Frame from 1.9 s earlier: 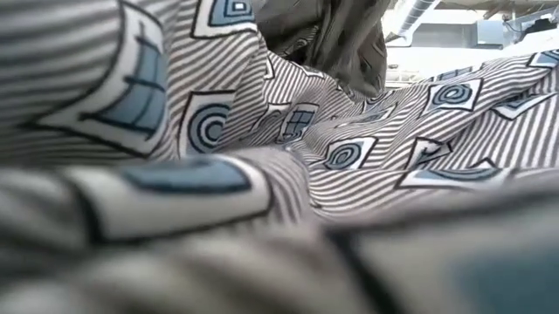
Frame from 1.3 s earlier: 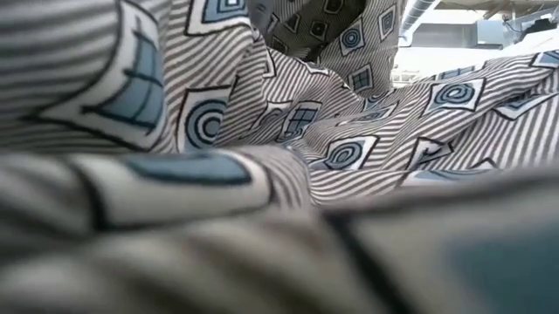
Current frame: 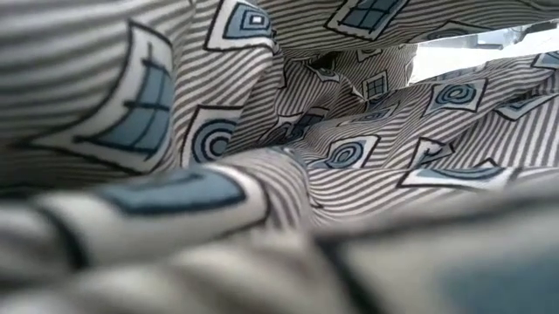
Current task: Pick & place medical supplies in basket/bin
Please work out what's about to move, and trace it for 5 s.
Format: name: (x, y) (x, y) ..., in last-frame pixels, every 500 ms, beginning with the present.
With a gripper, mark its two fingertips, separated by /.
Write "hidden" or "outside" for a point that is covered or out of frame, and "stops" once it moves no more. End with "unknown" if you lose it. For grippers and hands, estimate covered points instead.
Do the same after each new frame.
striped hospital gown with blue squares: (275, 161) (275, 161) (275, 161) (275, 161) (275, 161) (275, 161) (275, 161) (275, 161) (273, 161) (284, 157) (329, 157)

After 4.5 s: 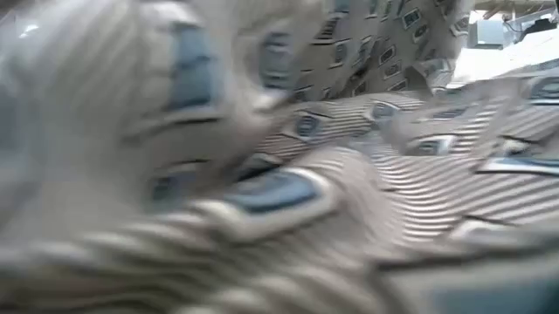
striped hospital gown with blue squares: (284, 157) (329, 157) (374, 157) (411, 157) (411, 157) (411, 157) (411, 157) (411, 157) (411, 157) (413, 157) (408, 157)
robot's left gripper: outside outside outside outside outside outside outside (132, 102)/(88, 73) (168, 189)/(131, 180) (174, 237)/(141, 239) (144, 247)/(132, 248)

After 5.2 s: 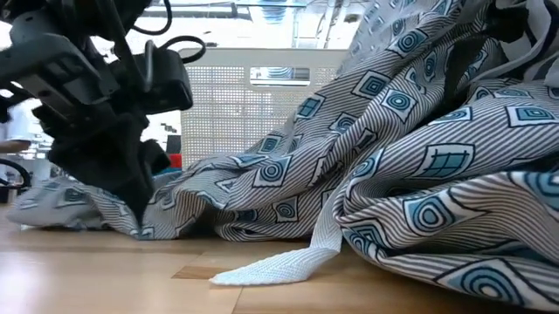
striped hospital gown with blue squares: (405, 157) (390, 152) (376, 147) (356, 146) (328, 153) (328, 142) (296, 147) (281, 155) (279, 157) (279, 157) (292, 157)
robot's left gripper: (127, 250)/(126, 250) (81, 32)/(81, 31) outside outside outside outside outside outside outside outside outside

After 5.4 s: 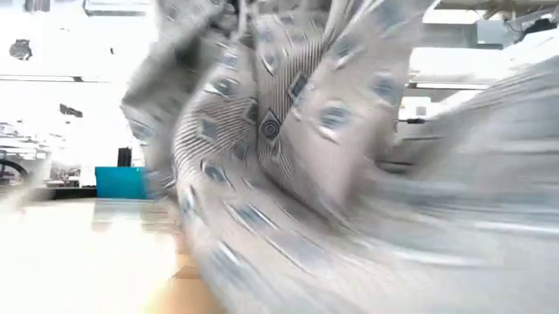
striped hospital gown with blue squares: (341, 157) (336, 144) (327, 144) (324, 143) (321, 142) (320, 147) (319, 153) (307, 149) (295, 145) (287, 149) (284, 153)

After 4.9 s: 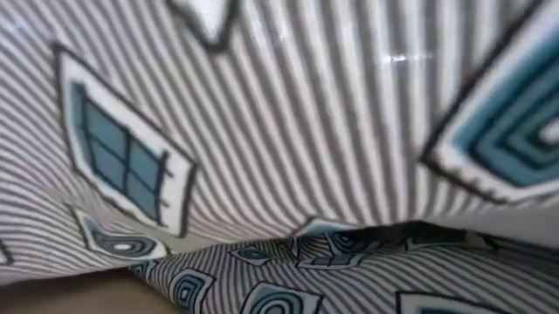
striped hospital gown with blue squares: (284, 153) (284, 153) (284, 153) (284, 154) (284, 154) (284, 154) (284, 154) (284, 154) (284, 152) (283, 149) (268, 128)
robot's left gripper: outside outside outside outside outside outside (270, 40)/outside (323, 193)/(289, 211) (313, 261)/(302, 287) (303, 272)/(299, 284) (265, 233)/(264, 233)

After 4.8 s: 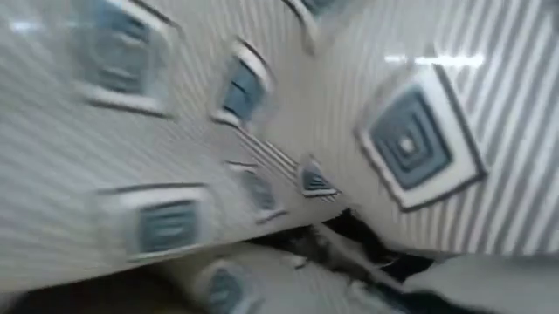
striped hospital gown with blue squares: (279, 147) (250, 101) (185, 94) (261, 160) (257, 170) (251, 172) (246, 174) (245, 174) (245, 174) (239, 179) (239, 183)
robot's left gripper: (289, 282)/(288, 283) outside outside outside (137, 15)/(133, 7) outside outside outside outside (216, 126)/(30, 179) (158, 234)/outside

